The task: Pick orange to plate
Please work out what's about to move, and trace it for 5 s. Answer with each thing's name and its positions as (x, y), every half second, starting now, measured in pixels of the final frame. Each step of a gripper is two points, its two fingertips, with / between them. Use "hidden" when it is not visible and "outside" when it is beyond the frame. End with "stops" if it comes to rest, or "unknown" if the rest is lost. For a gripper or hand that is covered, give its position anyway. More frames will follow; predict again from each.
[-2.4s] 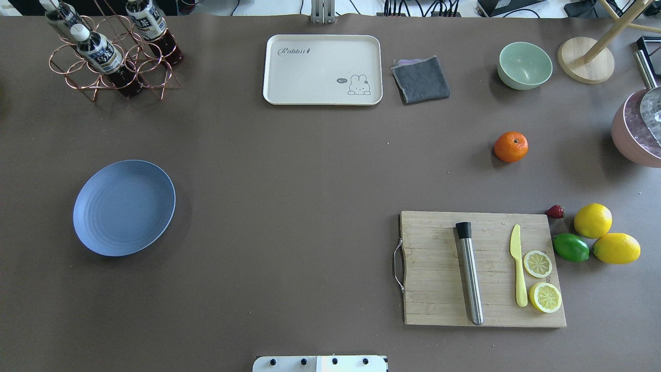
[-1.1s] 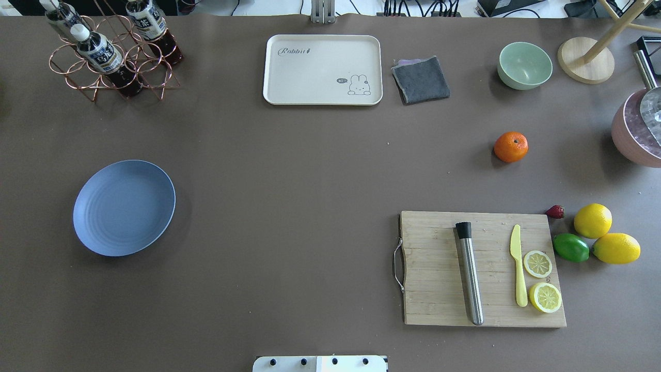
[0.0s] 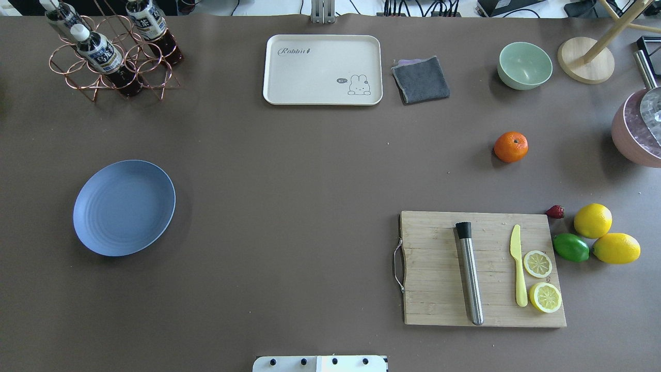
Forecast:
blue plate: (124, 208) (124, 208) (124, 208) (124, 208) (124, 208) (124, 208) (131, 201) (155, 177) (215, 156) (293, 158) (325, 165)
robot's left gripper: outside outside (21, 183)/(51, 185) (56, 190)/(82, 191) (72, 194)/(94, 196) (77, 195)/(93, 197) (86, 196)/(89, 196) (100, 186)/(100, 186) (169, 162)/(170, 161) (253, 167)/(254, 166) (279, 172)/(280, 172)

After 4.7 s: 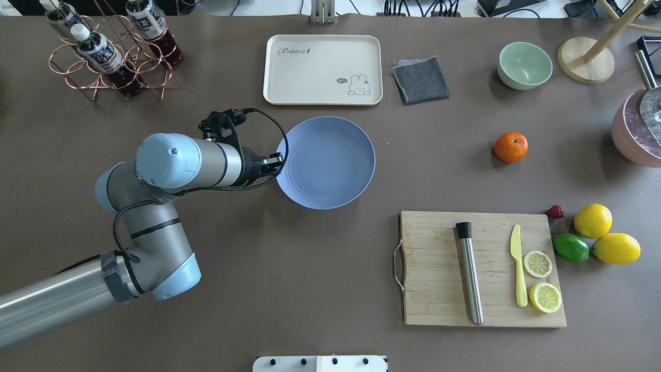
orange: (510, 147) (510, 147) (510, 147) (510, 147) (510, 147) (510, 147) (510, 147) (510, 147) (510, 147) (475, 143) (426, 138)
robot's left gripper: (274, 170)/(275, 170) (278, 173)/(279, 172) (275, 174)/(278, 174) (239, 159)/(268, 153) (105, 124)/(138, 122) outside outside outside stops
robot's right gripper: outside outside outside outside (575, 103)/(618, 105) (505, 123)/(545, 126) (496, 135)/(532, 137) (494, 143)/(530, 144) (493, 149)/(528, 149) (489, 148)/(518, 148) (414, 137)/(443, 144)

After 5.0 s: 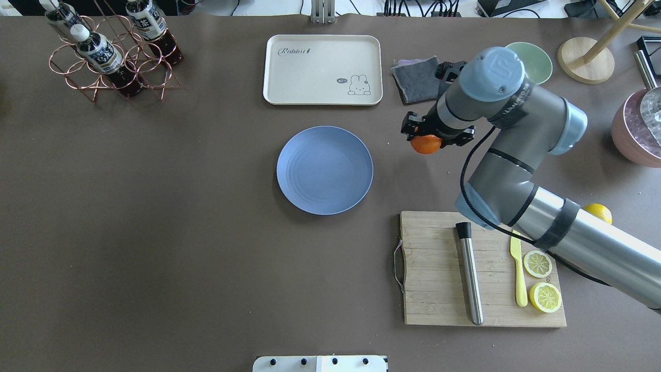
orange: (426, 138) (354, 152) (335, 162) (326, 170) stops
robot's right gripper: (414, 137)/(443, 144) (338, 147)/(366, 159) (315, 160)/(342, 172) (311, 165)/(343, 178) (314, 150)/(349, 162) (400, 105)/(440, 110) (580, 106)/(625, 99) outside outside stops

